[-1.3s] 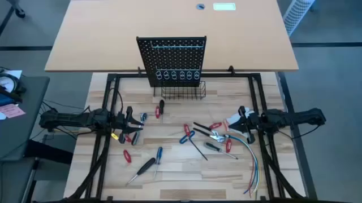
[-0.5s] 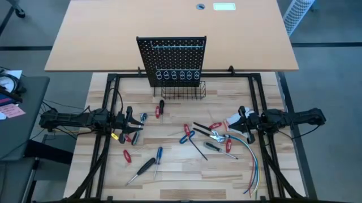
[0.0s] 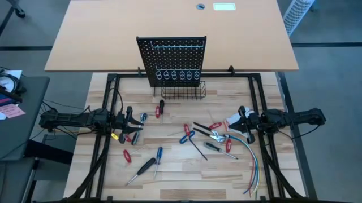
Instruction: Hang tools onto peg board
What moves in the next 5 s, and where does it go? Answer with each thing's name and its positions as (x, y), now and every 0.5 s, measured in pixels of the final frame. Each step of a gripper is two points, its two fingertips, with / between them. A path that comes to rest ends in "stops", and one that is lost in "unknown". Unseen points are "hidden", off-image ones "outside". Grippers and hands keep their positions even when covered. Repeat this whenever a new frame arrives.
black-handled pliers: (209, 132) (209, 132) (209, 132) (209, 132) (209, 132) (209, 132) (209, 132) (205, 133) (201, 132) (191, 121) (184, 104)
blue T-handle hex key: (192, 143) (192, 143) (192, 143) (192, 143) (192, 143) (192, 143) (191, 144) (190, 149) stops
robot's right gripper: (229, 127)/(229, 127) (237, 117)/(237, 116) (215, 123)/(215, 122) (196, 145)/(195, 137) (209, 140)/(212, 133) (213, 137)/(217, 129) (216, 141)/(219, 132) (214, 140)/(216, 133) (211, 137)/(213, 133) (199, 127)/(200, 123) (188, 103)/(190, 99)

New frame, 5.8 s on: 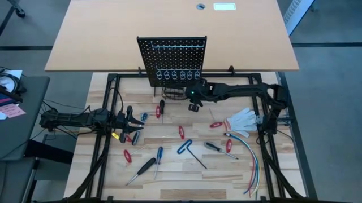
ratchet wrench: (139, 129) (139, 129) (139, 129) (139, 129) (139, 129) (141, 130) (150, 136) (154, 141) (155, 140) (163, 127) (180, 100)
robot's left gripper: (144, 126)/(144, 129) (144, 126)/(144, 129) (145, 125)/(144, 128) (141, 118)/(141, 121) (142, 121)/(142, 121) (136, 126)/(137, 127) (149, 128)/(151, 133) (150, 121)/(152, 127) (148, 114)/(151, 120) (140, 109)/(144, 114) (140, 110)/(144, 115)
robot's right gripper: (190, 97)/(192, 92) (188, 96)/(191, 88) (179, 106)/(180, 98) (163, 142)/(163, 134) (165, 141)/(164, 133) (166, 145)/(165, 137) (168, 146)/(166, 138) (161, 140)/(159, 133) (162, 139)/(161, 134) (172, 125)/(172, 123) (187, 95)/(187, 93)

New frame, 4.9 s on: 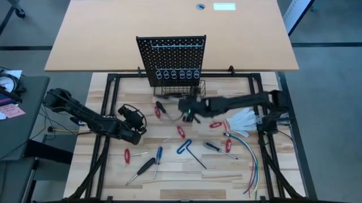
ratchet wrench: (179, 101) (181, 95) (182, 92) stops
red T-handle hex key: (179, 134) (179, 134) (179, 134) (179, 134) (179, 134) (179, 134) (179, 133) (178, 133) (167, 131) (161, 139) (161, 139)
robot's left gripper: (140, 110)/(144, 115) (140, 110)/(144, 115) (140, 110)/(144, 115) (140, 110)/(144, 115) (151, 120)/(154, 126) (168, 136)/(168, 143) (174, 133)/(175, 138) (171, 133)/(171, 134) (164, 132)/(164, 132) (160, 141)/(160, 141) (159, 141)/(159, 141)
robot's right gripper: (185, 99)/(185, 96) (189, 90)/(190, 87) (189, 90)/(191, 83) (184, 100)/(185, 94) (180, 137)/(181, 132) (182, 131)/(185, 124) (182, 132)/(185, 126) (185, 131)/(188, 125) (183, 136)/(185, 130) (171, 136)/(171, 127) (166, 141)/(164, 132)

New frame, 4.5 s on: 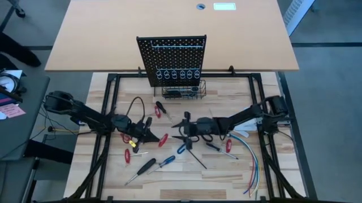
red T-handle hex key: (161, 139) (161, 139) (162, 139) (165, 133) (183, 99) (193, 70) (196, 68) (197, 70) stops
robot's right gripper: (171, 136)/(171, 127) (166, 141)/(164, 132) (163, 141)/(161, 134) (165, 136)/(165, 134) (189, 100)/(190, 98) (198, 73)/(199, 71) (199, 74)/(200, 73) (199, 74)/(201, 72) (198, 76)/(201, 71) (207, 113)/(207, 106) (221, 133)/(222, 127)

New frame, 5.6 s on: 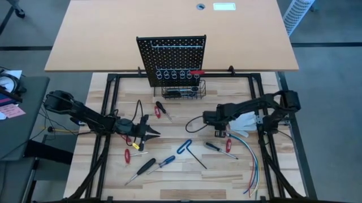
red T-handle hex key: (215, 123) hidden (174, 148) (173, 146) (173, 145) (172, 140) (165, 124) (163, 119) stops
robot's left gripper: (161, 135)/(160, 137) (159, 136)/(159, 138) (161, 141)/(160, 146) (167, 140)/(165, 146) (165, 145)/(165, 146) (164, 139)/(164, 139) (156, 125)/(156, 125) stops
robot's right gripper: (218, 127)/(219, 122) (203, 135)/(203, 132) (176, 153)/(175, 151) (172, 156)/(170, 154) (172, 156)/(170, 153) (174, 147)/(172, 140) (171, 133)/(173, 126) (168, 123)/(171, 112) (162, 121)/(166, 110) (164, 119)/(165, 114) (162, 120)/(164, 113)

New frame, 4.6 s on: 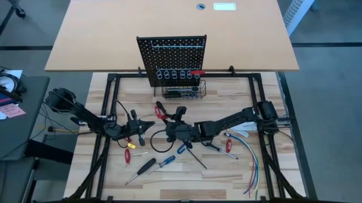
red T-handle hex key: (162, 118) (163, 119) (168, 115) (183, 99) hidden hidden hidden hidden hidden hidden (153, 125)
robot's left gripper: (155, 123)/(155, 123) (155, 123)/(155, 123) (155, 124)/(155, 124) (155, 124)/(156, 129) (155, 127)/(156, 132) (157, 133)/(157, 139) (158, 129)/(158, 135) (156, 135)/(156, 140) (156, 129)/(156, 134) (156, 132)/(156, 132) (151, 128)/(151, 128)
robot's right gripper: (164, 119)/(165, 114) (162, 120)/(164, 113) (164, 117)/(165, 115) (190, 92)/(191, 90) (193, 104)/(193, 102) (173, 129)/(173, 128) (164, 129)/(164, 128) (164, 131)/(164, 129) (163, 132)/(163, 130) (162, 132)/(162, 130) (172, 138)/(171, 132)

